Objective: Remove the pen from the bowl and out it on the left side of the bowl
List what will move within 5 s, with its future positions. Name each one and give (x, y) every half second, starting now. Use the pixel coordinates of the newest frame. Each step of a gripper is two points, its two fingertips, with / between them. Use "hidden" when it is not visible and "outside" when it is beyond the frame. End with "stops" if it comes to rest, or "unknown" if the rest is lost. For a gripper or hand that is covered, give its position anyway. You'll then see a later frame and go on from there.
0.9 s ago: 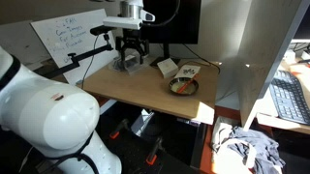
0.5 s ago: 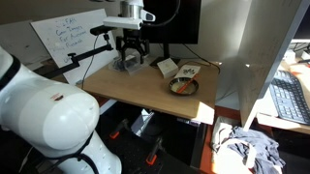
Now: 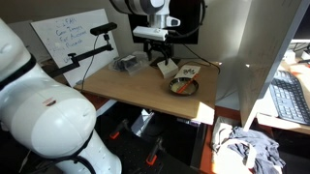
orange pen: (187, 84) (187, 84) (187, 84) (187, 84) (187, 84) (185, 83) (181, 78) (167, 76) (158, 84) (156, 89) (157, 91)
gripper: (167, 64)/(152, 61) (183, 74)/(171, 70) (188, 79)/(178, 74) (188, 85)/(179, 79) (185, 88)/(181, 85) (183, 87)/(182, 86) (183, 80)/(182, 79) (165, 77)/(164, 77) (158, 87)/(157, 87) (156, 91)/(154, 91) (161, 80)/(153, 77)

